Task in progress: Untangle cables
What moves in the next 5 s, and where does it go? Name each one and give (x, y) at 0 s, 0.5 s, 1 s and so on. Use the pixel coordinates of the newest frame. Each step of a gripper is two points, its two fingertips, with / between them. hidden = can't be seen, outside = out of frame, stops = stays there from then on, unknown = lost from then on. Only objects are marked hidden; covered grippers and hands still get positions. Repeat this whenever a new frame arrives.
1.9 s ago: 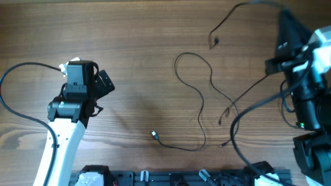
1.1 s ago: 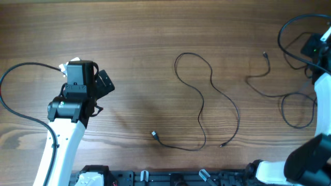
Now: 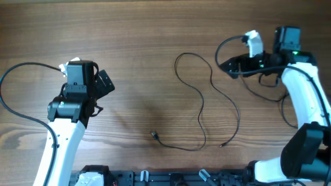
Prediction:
black cable with silver USB plug: (200, 103) (200, 103) (195, 106) (186, 110) (180, 111) hidden hidden (254, 35) stops
robot's right gripper: (221, 67)/(240, 60) (209, 90)/(226, 86) (204, 102)/(217, 100) (180, 125)/(193, 120) (180, 129)/(190, 127) (191, 98)/(191, 98) outside (246, 16)/(255, 29) outside/(265, 10) (250, 53)/(279, 62) (251, 53)/(280, 62)

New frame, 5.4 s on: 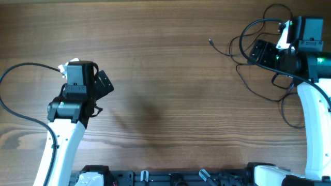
robot's left gripper: (78, 92)/(103, 79) (85, 83)/(108, 75) (88, 100)/(110, 94) (89, 100)/(112, 96) stops
robot's right gripper: (251, 53)/(280, 62) (251, 53)/(280, 62) (251, 53)/(280, 62) (251, 53)/(280, 62) (251, 53)/(280, 62) (258, 41)/(287, 51) (252, 60)/(278, 64) (243, 93)/(267, 97) (245, 93)/(273, 95) stops

